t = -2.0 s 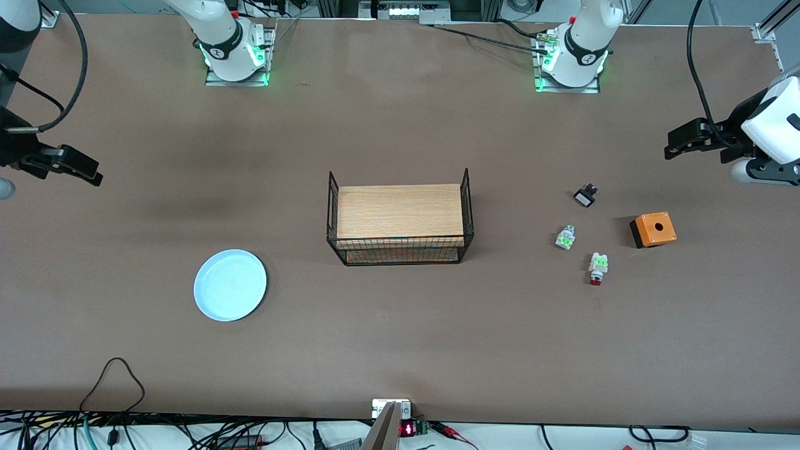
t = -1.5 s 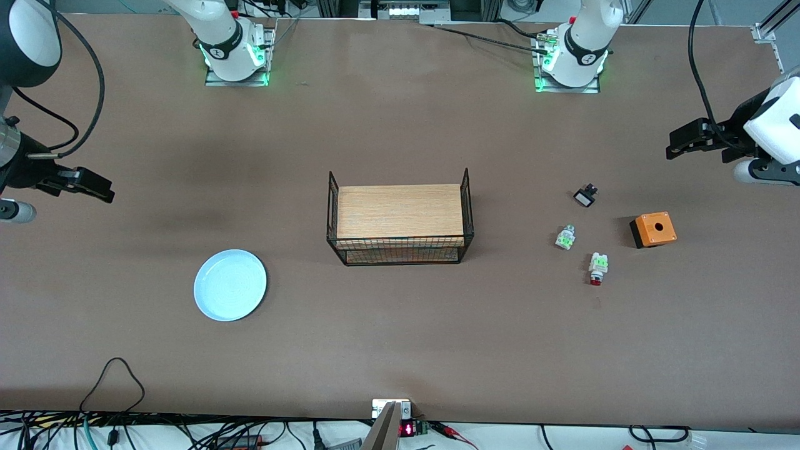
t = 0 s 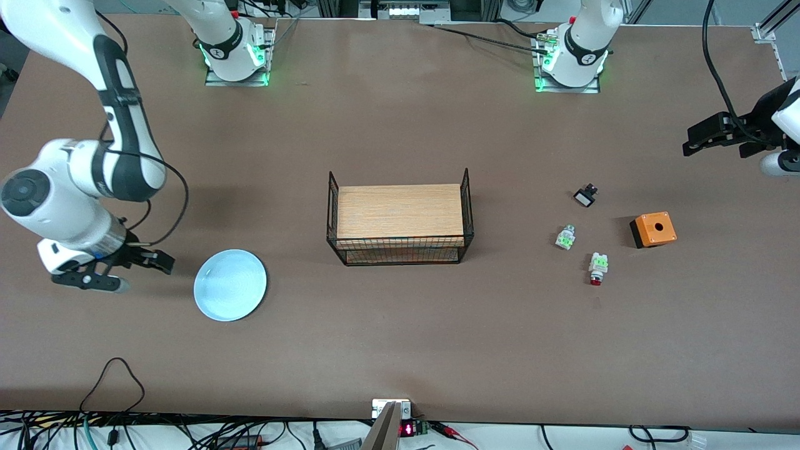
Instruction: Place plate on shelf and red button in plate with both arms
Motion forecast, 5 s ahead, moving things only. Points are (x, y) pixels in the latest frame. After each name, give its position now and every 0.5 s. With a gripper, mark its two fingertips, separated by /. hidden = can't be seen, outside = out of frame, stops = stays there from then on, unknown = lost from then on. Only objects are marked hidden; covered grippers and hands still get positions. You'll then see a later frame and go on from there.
light blue plate: (230, 285) (230, 285) (230, 285) (230, 285) (229, 285) (233, 283) (221, 256) (190, 218) (187, 179) (274, 168) (367, 170)
robot's right gripper: (132, 266)/(169, 271) (169, 285)/(203, 288) (177, 292)/(209, 295) (183, 292)/(209, 295) (192, 295)/(202, 296) (200, 282)/(203, 283) (187, 254)/(191, 255) (146, 218)/(151, 218) (135, 183)/(141, 183) (229, 155)/(233, 157) (327, 153)/(331, 155)

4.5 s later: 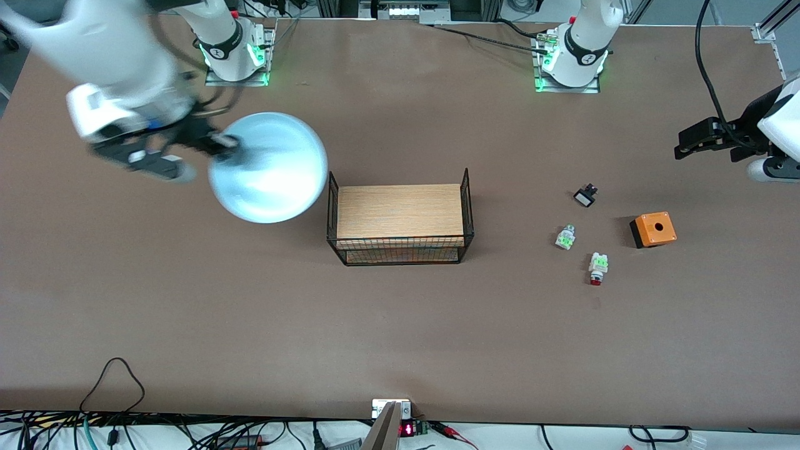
light blue plate: (268, 167) (361, 170) (384, 181) (396, 193) (403, 202) stops
robot's right gripper: (221, 157)/(225, 159) (323, 152)/(327, 154) (359, 165)/(363, 167) (358, 180)/(362, 182) (368, 189)/(372, 191) (368, 192)/(372, 194) (363, 195)/(370, 200) (363, 196)/(374, 204) (353, 185)/(385, 207) (345, 188)/(376, 211) (301, 199)/(338, 219)

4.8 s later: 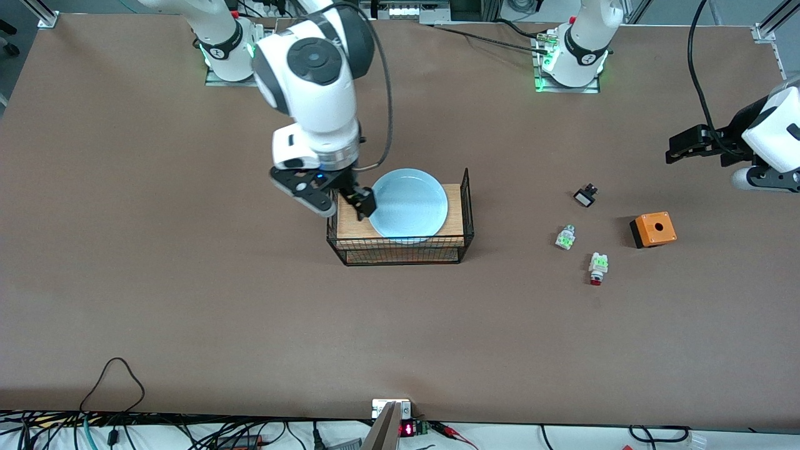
robot's left gripper: (668, 158)/(719, 162) (653, 161)/(703, 166) (620, 206)/(664, 214) (598, 258)/(637, 273) (601, 261)/(637, 278) (599, 262)/(634, 279) (600, 265)/(633, 282) (579, 264)/(611, 279) (585, 263)/(616, 278) (586, 264)/(604, 273) (589, 266)/(603, 273)
robot's right gripper: (326, 195)/(359, 217) (242, 210)/(285, 224) (160, 225)/(211, 229) (79, 204)/(128, 203) (42, 179)/(97, 175) (7, 134)/(64, 131) outside/(55, 134) (21, 179)/(74, 182) (18, 180)/(72, 183) (18, 181)/(71, 184) (29, 188)/(81, 191)

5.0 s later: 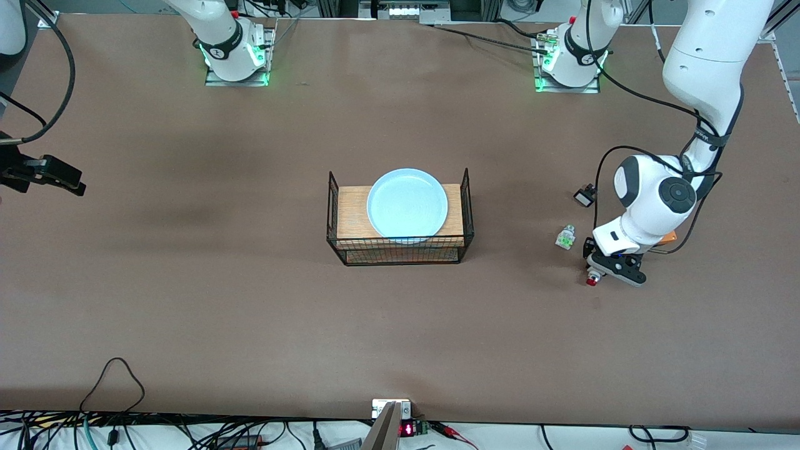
red push button: (596, 270) (604, 272) (593, 266) (552, 242) (494, 207) (452, 185) (414, 185) (405, 199) stops
robot's left gripper: (588, 266)/(602, 273) (597, 267)/(611, 274) (588, 261)/(603, 270) (553, 236)/(566, 246) (481, 189)/(497, 198) (439, 168)/(456, 176) (405, 174)/(422, 180) (399, 192)/(415, 197) (397, 196)/(413, 202) (387, 194)/(423, 205) (399, 179)/(439, 190)
robot's right gripper: (29, 188)/(80, 191) (22, 189)/(75, 192) (25, 191)/(79, 194) (18, 193)/(72, 197) (18, 192)/(69, 201) (26, 192)/(76, 202) (38, 194)/(88, 202) (43, 195)/(94, 202) stops

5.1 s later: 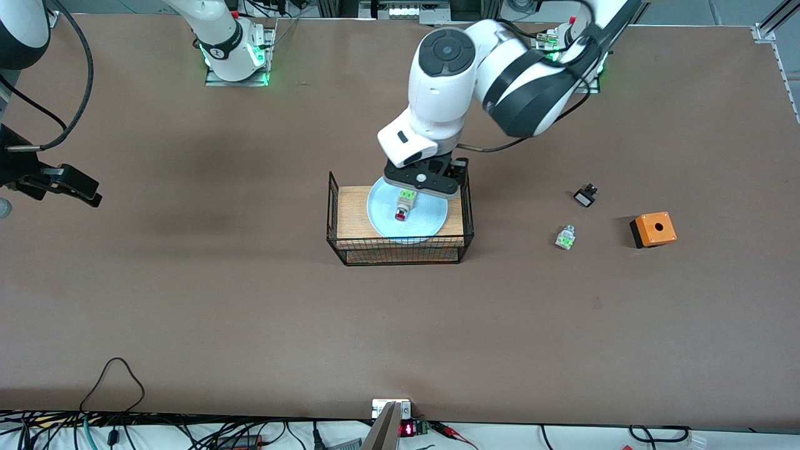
robot's left gripper: (405, 177)/(445, 187) (434, 174)/(479, 180) (479, 171)/(528, 177) (593, 173)/(642, 175) (641, 163)/(692, 168) (665, 163)/(716, 165) stops
robot's right gripper: (45, 195)/(96, 202) (45, 195)/(96, 202) (45, 195)/(96, 202) (54, 196)/(105, 202) (52, 196)/(103, 202) (35, 191)/(87, 198) (6, 166)/(56, 177) (23, 156)/(73, 165) (21, 166)/(73, 174) (19, 172)/(71, 180) (21, 173)/(72, 181)

